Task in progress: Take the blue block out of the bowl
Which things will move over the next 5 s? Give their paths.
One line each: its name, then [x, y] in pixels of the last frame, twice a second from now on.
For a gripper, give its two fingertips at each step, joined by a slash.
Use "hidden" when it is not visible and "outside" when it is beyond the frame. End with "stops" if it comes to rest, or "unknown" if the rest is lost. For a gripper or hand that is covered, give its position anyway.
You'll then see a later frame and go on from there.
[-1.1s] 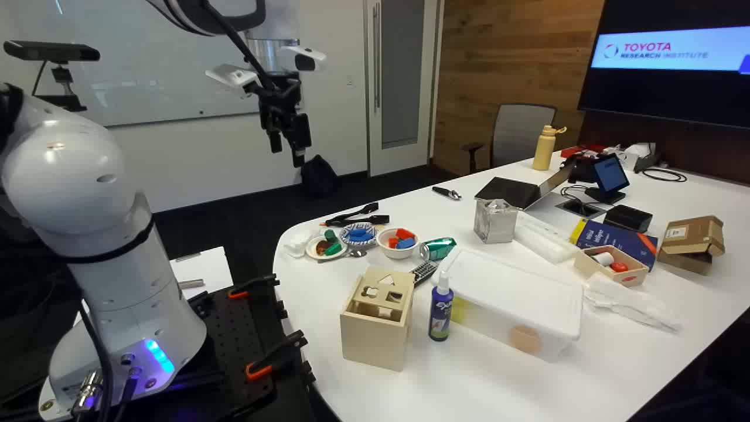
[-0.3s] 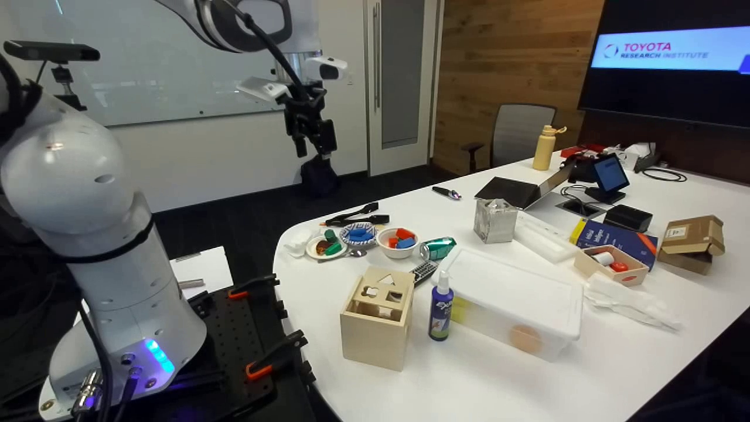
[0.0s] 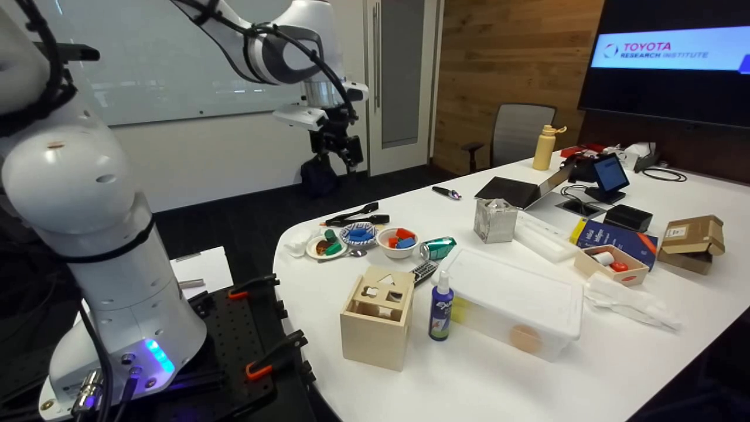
gripper: [352, 179]/[328, 170] [387, 198]/[361, 196] [400, 223]/[378, 221] [406, 234]/[387, 234] [416, 226]/[399, 229] [413, 235]/[397, 239] [407, 241]/[390, 244] [408, 243]/[392, 245] [403, 247]/[395, 248] [402, 248]/[396, 248] [409, 237]/[403, 238]

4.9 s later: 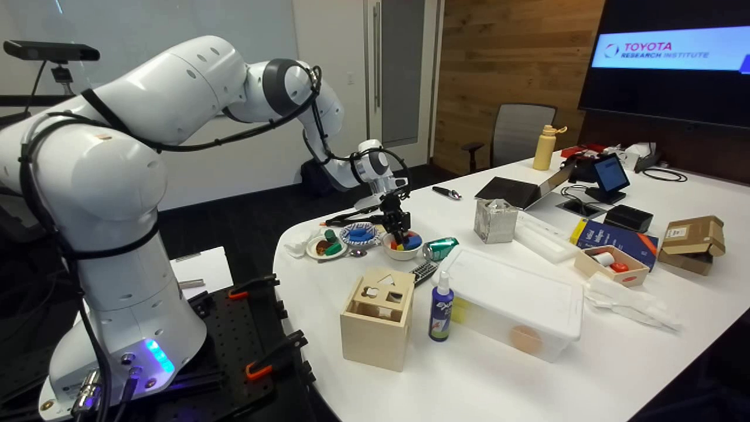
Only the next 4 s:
blue block: [411, 243] [408, 232] [386, 227] [362, 244] [338, 261] [335, 268] [335, 273] [344, 283] [347, 285]
gripper: [406, 243]/[400, 243] [403, 229]/[396, 231] [382, 221]/[374, 222] [358, 247]/[349, 244] [334, 258]/[326, 252] [338, 262]/[330, 256] [338, 270]/[330, 263] [343, 270]/[329, 259] [354, 264]/[334, 249]

